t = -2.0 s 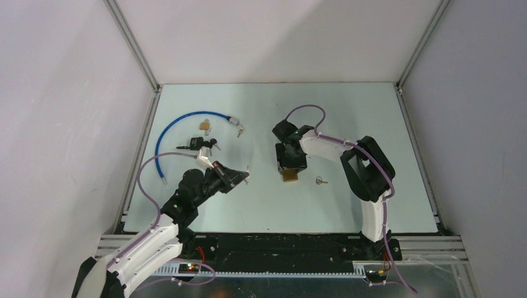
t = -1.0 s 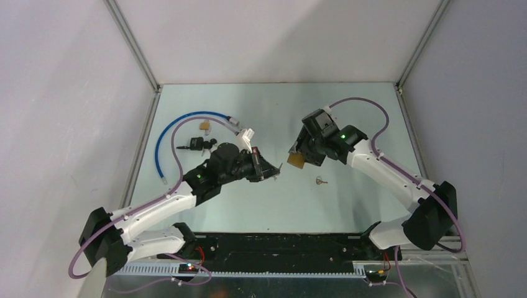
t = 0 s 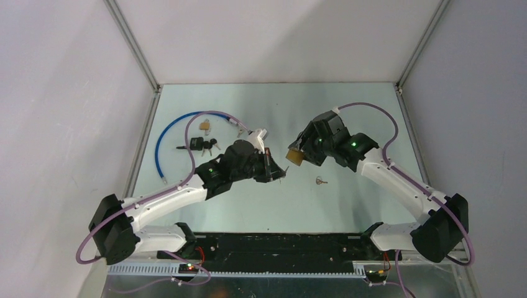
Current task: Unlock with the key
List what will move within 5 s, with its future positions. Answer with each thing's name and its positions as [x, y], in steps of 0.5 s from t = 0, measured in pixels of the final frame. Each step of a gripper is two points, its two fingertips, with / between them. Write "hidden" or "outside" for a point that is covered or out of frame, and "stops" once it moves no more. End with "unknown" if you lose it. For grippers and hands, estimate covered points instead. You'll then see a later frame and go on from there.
robot's left gripper: [285, 174]/[285, 174] [285, 172]/[285, 172] [284, 170]/[284, 170] [282, 167]/[282, 167] [283, 168]/[283, 168] [284, 167]/[284, 167] [276, 163]/[287, 164] [279, 167]/[287, 169] [285, 167]/[286, 167] stops
robot's right gripper: [291, 147]/[303, 156] [287, 148]/[299, 157] [286, 148]/[298, 156] [286, 148]/[297, 156] [287, 149]/[298, 158] stops

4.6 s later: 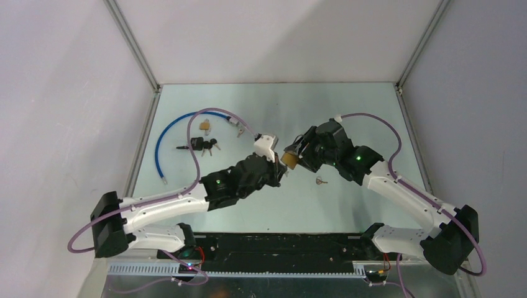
long-shackle brass padlock: [292, 156] [288, 160] [284, 164] [279, 169] [275, 175] [272, 172] [272, 172] [271, 172] [264, 172] [250, 171] [237, 163]
silver keys of long-shackle padlock: [286, 171] [286, 177] [286, 183] [287, 189] [287, 193] hidden hidden [291, 189] hidden hidden [252, 178]
robot's left gripper: [286, 168]/[286, 168] [281, 167]/[283, 168] [254, 150]/[275, 162] [247, 138]/[266, 142] [262, 150]/[276, 150] [252, 156]/[266, 152] [235, 141]/[252, 146] [258, 151]/[267, 158] [258, 155]/[258, 155] [212, 165]/[229, 159] [163, 158]/[187, 148]
robot's right gripper: [287, 150]/[296, 160] [285, 152]/[294, 162] [286, 154]/[297, 161] [275, 176]/[286, 169] [271, 180]/[282, 169] [273, 172]/[284, 160] [272, 173]/[282, 161] [273, 174]/[283, 162] [268, 172]/[279, 161] [252, 179]/[261, 170] [235, 164]/[245, 157]

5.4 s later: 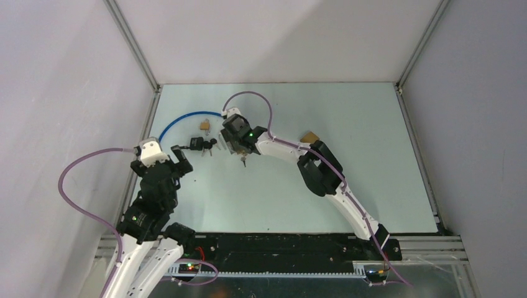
short-shackle large brass padlock: [312, 142] [312, 142] [312, 142] [323, 142] [333, 142] [337, 142] [337, 142] [337, 142] [337, 142] hidden [337, 142]
small keys on ring: hidden [321, 181] [321, 181] [321, 181] [321, 181] [321, 181] [321, 181] [311, 182] hidden [268, 203] [268, 203]
robot's right gripper: [233, 146]/[246, 140] [262, 128]/[283, 122] [328, 137]/[346, 142] [321, 146]/[334, 151] [342, 142]/[357, 149] [329, 160]/[343, 164] [316, 181]/[322, 182] [304, 183]/[304, 183] [269, 203]/[271, 202] [284, 169]/[306, 167] [332, 137]/[350, 151]

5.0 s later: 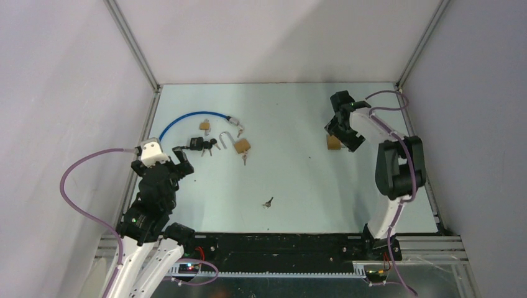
short-shackle large brass padlock: [337, 142] [337, 142] [324, 152] [311, 162] [304, 166] hidden [304, 167] stops
robot's left gripper: [157, 162]/[183, 153] [158, 162]/[183, 153] [158, 162]/[184, 153] [158, 162]/[183, 153] [160, 161]/[185, 153] [173, 160]/[198, 155] [244, 177]/[263, 190] [271, 195]/[277, 208] [266, 201]/[270, 209] [267, 207]/[267, 207] [267, 187]/[267, 187]
robot's right gripper: [333, 135]/[350, 149] [333, 132]/[346, 147] [328, 139]/[338, 148] [310, 157]/[323, 163] [296, 160]/[316, 164] [283, 176]/[298, 175] [307, 173]/[323, 176] [333, 166]/[348, 173] [336, 167]/[350, 176] [336, 166]/[348, 174] [322, 155]/[337, 161]

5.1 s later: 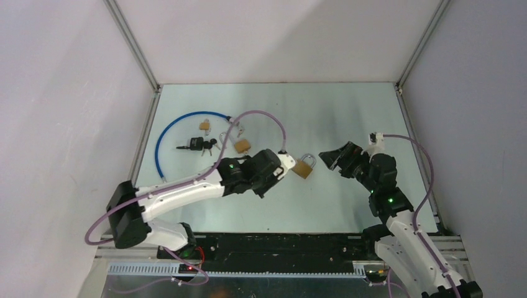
small keys on ring: hidden hidden [270, 170] [272, 167] [272, 168] [272, 168] [272, 169] [280, 183] [284, 192] [288, 195] [288, 196]
robot's left gripper: [267, 185]/[267, 185] [268, 169]/[268, 169] [271, 163]/[271, 163] [273, 161]/[273, 161] [274, 160]/[274, 160] [271, 159]/[272, 159] [247, 156]/[263, 164] [265, 171]/[274, 182] [282, 179]/[286, 187] [286, 187]/[287, 190] [285, 186]/[288, 193]
robot's right gripper: [321, 154]/[335, 159] [287, 174]/[298, 165] [275, 185]/[284, 166] [270, 179]/[277, 163] [268, 173]/[272, 164] [270, 169]/[270, 169] [273, 174]/[273, 174] [286, 188]/[286, 188] [289, 197]/[289, 197] stops

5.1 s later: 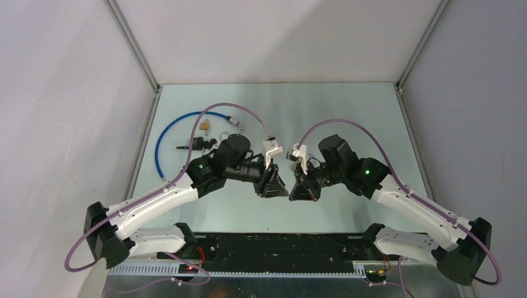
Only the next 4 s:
small keys on ring: [288, 196] [288, 196] [283, 191] [275, 184] [264, 179] [252, 173] stops
robot's left gripper: [285, 186]/[288, 193] [286, 190]/[287, 193] [285, 195]/[285, 195] [274, 181]/[274, 181] [260, 166]/[260, 166] [250, 168]/[250, 168] [249, 171]/[249, 171] [250, 170]/[250, 170] [260, 169]/[260, 169]
robot's right gripper: [290, 198]/[290, 198] [290, 197]/[290, 197] [290, 197]/[290, 197] [294, 174]/[307, 162] [303, 158]/[323, 159] [298, 157]/[320, 165] [295, 161]/[314, 170] [299, 162]/[313, 169] [296, 157]/[310, 165]

